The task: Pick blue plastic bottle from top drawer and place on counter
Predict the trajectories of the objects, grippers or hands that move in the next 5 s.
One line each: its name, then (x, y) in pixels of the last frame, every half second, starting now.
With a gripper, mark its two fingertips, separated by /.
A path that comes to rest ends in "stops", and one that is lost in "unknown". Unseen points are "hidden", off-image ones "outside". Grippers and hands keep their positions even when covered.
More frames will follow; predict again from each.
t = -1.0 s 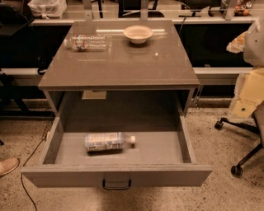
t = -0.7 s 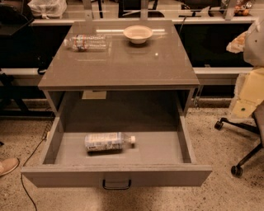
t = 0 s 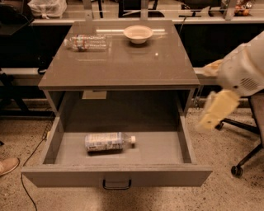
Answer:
plastic bottle with blue and white label: (109, 142) (109, 142) (109, 142) (109, 142) (109, 142) (109, 142) (109, 142) (110, 141) (118, 138) (134, 125) (134, 109)
robot gripper with yellow fingers: (200, 129)/(203, 70) (153, 132)/(160, 80) (130, 134)/(138, 83) (121, 142)/(130, 95) (111, 149)/(122, 108) (104, 152)/(115, 115) (98, 155)/(108, 122) (101, 151)/(107, 132) (110, 147)/(115, 129) (125, 135)/(130, 115) (125, 118)/(131, 98)

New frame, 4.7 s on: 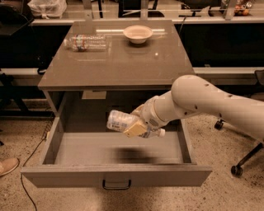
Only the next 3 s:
plastic bottle with blue and white label: (134, 125) (134, 101) (130, 82) (124, 65) (118, 48) (112, 44) (108, 56)
robot gripper with yellow fingers: (125, 135)/(130, 115) (125, 110)/(131, 90) (121, 91)/(128, 70) (115, 73)/(122, 54) (109, 56)/(115, 38) (104, 49)/(113, 30) (101, 52)/(117, 26)

